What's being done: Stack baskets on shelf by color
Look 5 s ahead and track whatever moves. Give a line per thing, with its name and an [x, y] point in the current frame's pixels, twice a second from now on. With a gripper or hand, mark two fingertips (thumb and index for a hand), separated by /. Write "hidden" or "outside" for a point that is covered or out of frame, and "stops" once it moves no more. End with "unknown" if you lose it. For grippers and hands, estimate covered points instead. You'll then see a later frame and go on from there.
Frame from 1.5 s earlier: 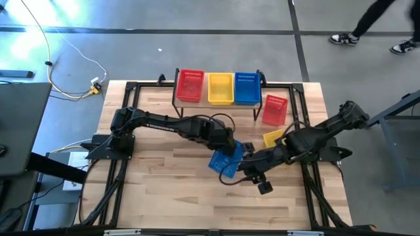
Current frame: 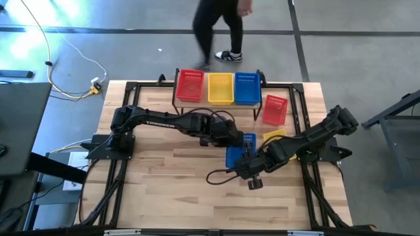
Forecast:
blue plastic basket: [241, 151] [242, 149] [245, 147] [250, 137] [256, 120] [257, 87] [251, 79] [249, 80] stops
human hand: [240, 14]/[243, 16] [73, 9]/[81, 12] [32, 20]/[38, 23] outside outside outside outside outside outside outside outside
robot's left gripper: [230, 144]/[230, 144] [231, 144]/[231, 144] [229, 144]/[234, 145] [224, 134]/[228, 135] [219, 122]/[223, 124] [209, 95]/[212, 98] [200, 77]/[203, 80] [198, 73]/[201, 77] stops
robot's right gripper: [240, 170]/[239, 164] [241, 167]/[241, 167] [246, 166]/[246, 165] [251, 161]/[251, 161] [254, 140]/[254, 140] [250, 106]/[250, 106] [245, 97]/[245, 97] stops

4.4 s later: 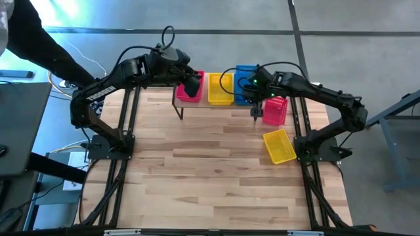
robot's left gripper: [198, 73]/[201, 76] [198, 73]/[201, 76] [198, 73]/[201, 76] [198, 73]/[201, 76] [198, 73]/[201, 76] [198, 73]/[201, 76] [199, 77]/[202, 81] [192, 88]/[195, 92] [182, 100]/[185, 104] stops
robot's right gripper: [245, 99]/[245, 99] [245, 99]/[245, 96] [246, 97]/[246, 97] [246, 100]/[246, 100] [247, 98]/[247, 97] [251, 98]/[252, 93] [264, 101]/[266, 98] [266, 109]/[268, 105] [268, 115]/[270, 112] [276, 125]/[278, 121] [279, 136]/[281, 132]

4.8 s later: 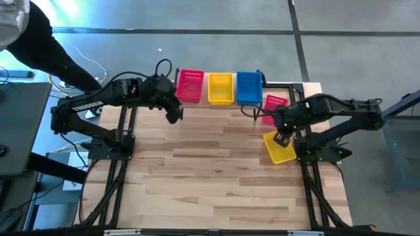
yellow plastic basket: [280, 146] [280, 146] [280, 146] [280, 146] [280, 146] [279, 148] [262, 151] [238, 127] [223, 93] [220, 80] [221, 80]
robot's left gripper: [179, 100]/[181, 104] [179, 101]/[182, 104] [180, 105]/[183, 110] [180, 105]/[183, 110] [180, 108]/[184, 113] [180, 109]/[184, 113] [180, 108]/[184, 112] [179, 109]/[183, 113] [178, 109]/[181, 114] [178, 108]/[181, 113] [177, 105]/[180, 110]
robot's right gripper: [278, 130]/[280, 126] [281, 144]/[283, 140] [287, 158]/[288, 152] [286, 166]/[285, 160] [287, 164]/[287, 158] [283, 165]/[283, 164] [265, 168]/[265, 168] [240, 146]/[240, 146] [222, 112]/[222, 112] [223, 98]/[223, 98] [225, 97]/[225, 97]

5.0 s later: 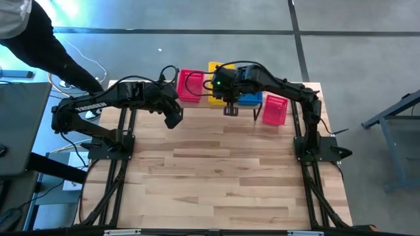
robot's right gripper: [225, 97]/[225, 97] [226, 98]/[226, 98] [226, 97]/[226, 97] [226, 97]/[226, 95] [226, 98]/[226, 94] [228, 96]/[229, 92] [231, 97]/[233, 93] [247, 76]/[250, 73] [277, 78]/[282, 75] [290, 81]/[294, 80] [292, 86]/[296, 86]

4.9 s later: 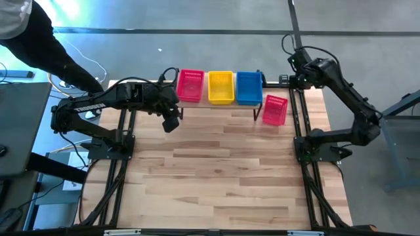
red plastic basket: [275, 110] [275, 110] [275, 110] [275, 110] [274, 110] [275, 97] [277, 81] [264, 75] [234, 94] [209, 106] [196, 115]
robot's left gripper: [178, 108]/[180, 114] [178, 107]/[180, 113] [178, 107]/[180, 113] [178, 107]/[180, 113] [178, 107]/[180, 113] [178, 107]/[180, 113] [178, 107]/[180, 113] [184, 113]/[185, 119] [188, 118]/[189, 125] [190, 128]/[191, 135] [192, 134]/[192, 141]
robot's right gripper: [292, 85]/[296, 85] [288, 97]/[292, 98] [285, 113]/[288, 114] [282, 118]/[286, 118] [283, 118]/[283, 118] [286, 115]/[286, 115] [293, 92]/[293, 92] [273, 84]/[273, 84] [246, 99]/[246, 99] [222, 109]/[222, 109] [209, 118]/[209, 118]

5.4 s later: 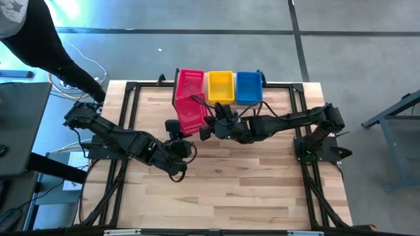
red plastic basket: [192, 114] [190, 114] [188, 113] [185, 112] [185, 106] [187, 95] [188, 85] [188, 81] [190, 81] [190, 83] [191, 85]
human hand: outside outside [7, 109]/[1, 116] outside outside outside [67, 46]/[64, 52] [54, 29]/[50, 35] outside outside outside
robot's left gripper: [192, 134]/[193, 141] [190, 128]/[191, 135] [188, 126]/[190, 132] [187, 125]/[187, 127] [185, 127]/[185, 128] [179, 114]/[179, 114] [183, 99]/[183, 99] [183, 94]/[183, 94] [186, 94]/[186, 94] [186, 93]/[186, 95] [187, 91]/[187, 98]
robot's right gripper: [204, 117]/[204, 117] [202, 117]/[202, 117] [201, 119]/[201, 119] [199, 119]/[199, 119] [198, 113]/[200, 111] [206, 97]/[210, 94] [210, 94]/[213, 90] [215, 81]/[218, 77] stops

